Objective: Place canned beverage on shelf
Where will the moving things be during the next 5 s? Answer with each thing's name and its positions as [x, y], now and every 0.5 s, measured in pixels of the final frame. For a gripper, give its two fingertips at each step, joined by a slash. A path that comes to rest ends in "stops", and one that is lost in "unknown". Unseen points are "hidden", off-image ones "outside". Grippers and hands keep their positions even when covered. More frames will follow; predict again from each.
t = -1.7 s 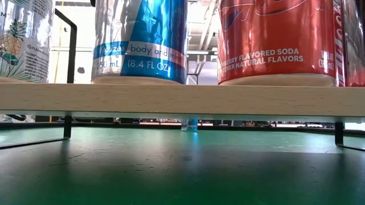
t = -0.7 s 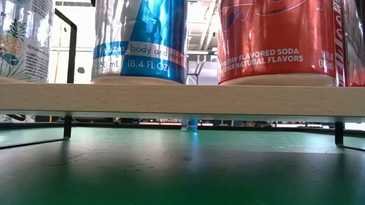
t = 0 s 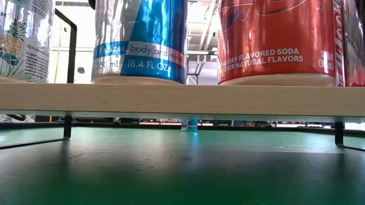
wooden shelf with black metal frame: [191, 98] [184, 99] [177, 99] [170, 100] stops
red Coca-Cola can: [330, 43] [310, 46] [290, 49] [270, 52] stops
red strawberry soda can: hidden hidden hidden [184, 30] [175, 41] [182, 57] [185, 58] hidden hidden hidden hidden

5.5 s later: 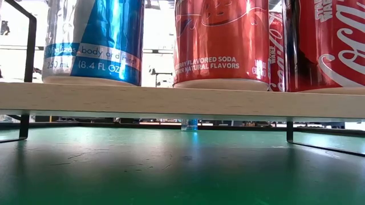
wooden shelf with black metal frame: [170, 100] [170, 100] [170, 100] [170, 100] [170, 100] [173, 98] [175, 96] stops
red Coca-Cola can: [270, 52] [270, 52] [270, 52] [270, 52] [270, 52] [282, 43] [292, 38] stops

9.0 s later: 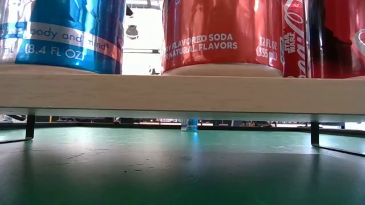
black robot gripper: outside outside outside [168, 59]/[193, 43] [168, 60]/[192, 44] [166, 49]/[185, 33] [149, 24]/[159, 14] outside outside outside outside

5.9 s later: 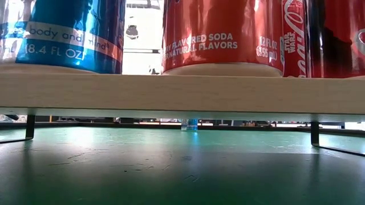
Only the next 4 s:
blue and silver Red Bull can: [189, 113] [189, 113] [189, 113] [188, 113] hidden hidden [156, 40] [138, 28] [124, 23]

